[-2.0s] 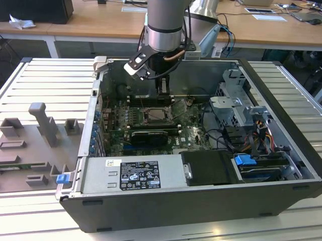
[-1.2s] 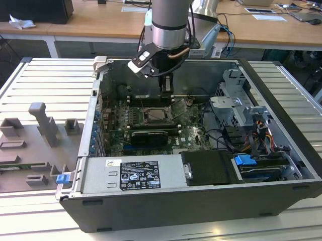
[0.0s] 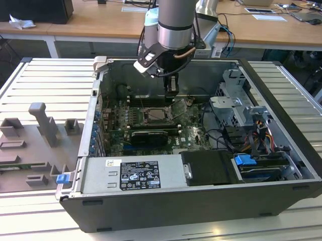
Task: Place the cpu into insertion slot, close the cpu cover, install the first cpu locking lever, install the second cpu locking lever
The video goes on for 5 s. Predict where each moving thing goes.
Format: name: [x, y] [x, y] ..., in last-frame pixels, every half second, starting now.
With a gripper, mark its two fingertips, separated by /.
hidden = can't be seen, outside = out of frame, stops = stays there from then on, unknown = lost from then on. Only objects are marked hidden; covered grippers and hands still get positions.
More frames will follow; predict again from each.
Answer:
gripper: [168, 103]/[168, 103] [173, 103]/[173, 103] [174, 103]/[174, 103] [176, 103]/[176, 103] [177, 103]/[177, 103] [178, 103]/[178, 103] [180, 103]/[180, 103] [182, 103]/[182, 103] [183, 103]/[183, 103] stops

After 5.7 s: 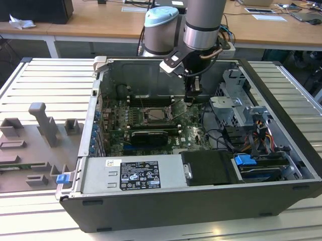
metal CPU socket cover: [177, 109] [177, 109] [177, 109] [177, 109] [177, 108] [174, 107] [172, 107] [171, 107] stops
gripper: [188, 103]/[188, 102] [191, 102]/[191, 102] [192, 103]/[192, 103] [192, 105]/[192, 105] [190, 106]/[190, 106] [186, 106]/[186, 106] [184, 106]/[184, 106] [183, 106]/[183, 106] [181, 106]/[181, 106] stops

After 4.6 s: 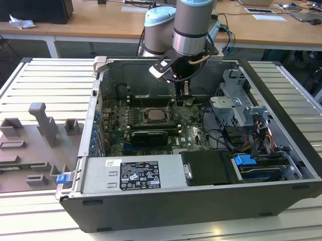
metal CPU socket cover: [170, 106] [169, 106] [169, 106] [169, 106] [168, 106] [168, 106] [166, 107] [163, 110] [160, 112] [156, 115] [156, 115]
gripper: [179, 106]/[179, 106] [179, 106]/[179, 106] [178, 106]/[178, 106] [177, 106]/[177, 106] [176, 106]/[176, 106] [175, 106]/[175, 106] [172, 106]/[172, 106] [171, 106]/[171, 106] [170, 107]/[170, 107] stops

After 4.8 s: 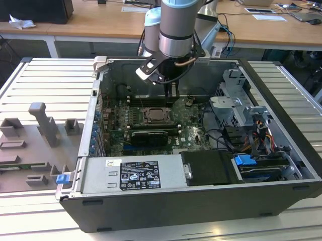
gripper: [169, 108]/[169, 108] [168, 109]/[168, 108] [167, 109]/[167, 109] [164, 109]/[164, 109] [162, 110]/[162, 110] [159, 110]/[159, 110] [158, 110]/[158, 110] [157, 110]/[157, 110] [157, 110]/[157, 110] [157, 108]/[157, 108] [158, 105]/[158, 104]

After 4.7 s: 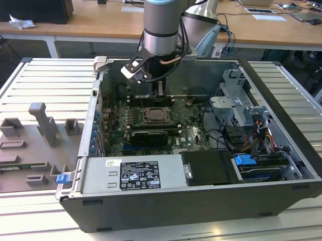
gripper: [158, 107]/[158, 107] [158, 103]/[158, 103] [158, 96]/[158, 96] stops

